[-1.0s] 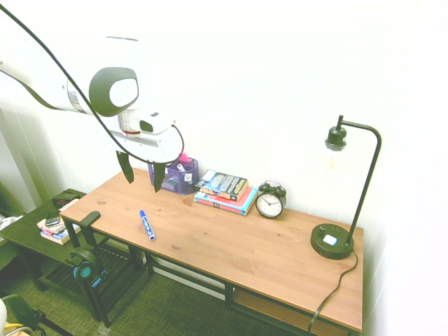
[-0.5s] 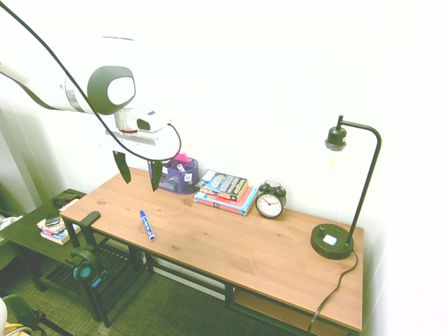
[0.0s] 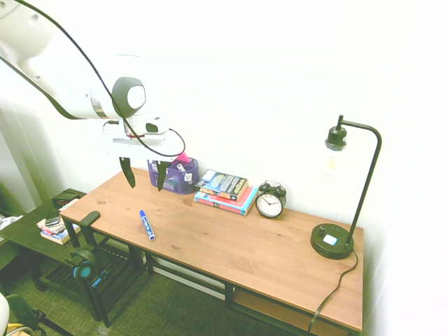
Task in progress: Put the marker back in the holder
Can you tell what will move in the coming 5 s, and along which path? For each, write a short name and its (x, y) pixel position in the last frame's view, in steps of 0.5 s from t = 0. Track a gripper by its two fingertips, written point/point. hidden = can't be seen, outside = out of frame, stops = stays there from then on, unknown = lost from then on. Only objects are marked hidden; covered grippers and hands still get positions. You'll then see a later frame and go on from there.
blue marker: (147, 225) (147, 225) (147, 225) (147, 225) (146, 225) (148, 225) (150, 226) (157, 221) (171, 193) (185, 164) (199, 135)
gripper: (160, 189)/(135, 185) (167, 207)/(143, 206) (161, 217)/(138, 218) (162, 218)/(139, 220) (162, 221)/(140, 222) (157, 224)/(143, 224) (152, 224)/(148, 224) (158, 220)/(156, 220) (144, 205)/(142, 205) (170, 150)/(168, 150) (197, 139)/(196, 138)

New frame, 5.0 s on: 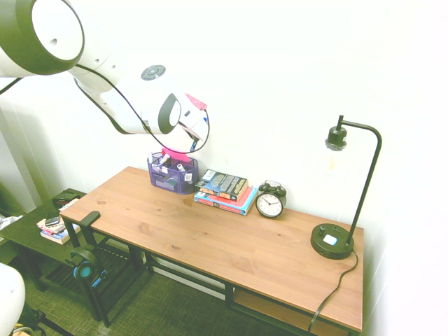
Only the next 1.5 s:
blue marker: (199, 135) (196, 140) (194, 146) (194, 149)
gripper: (197, 139)/(196, 138) (203, 141)/(202, 140) (193, 149)/(191, 148) (193, 153)/(191, 152)

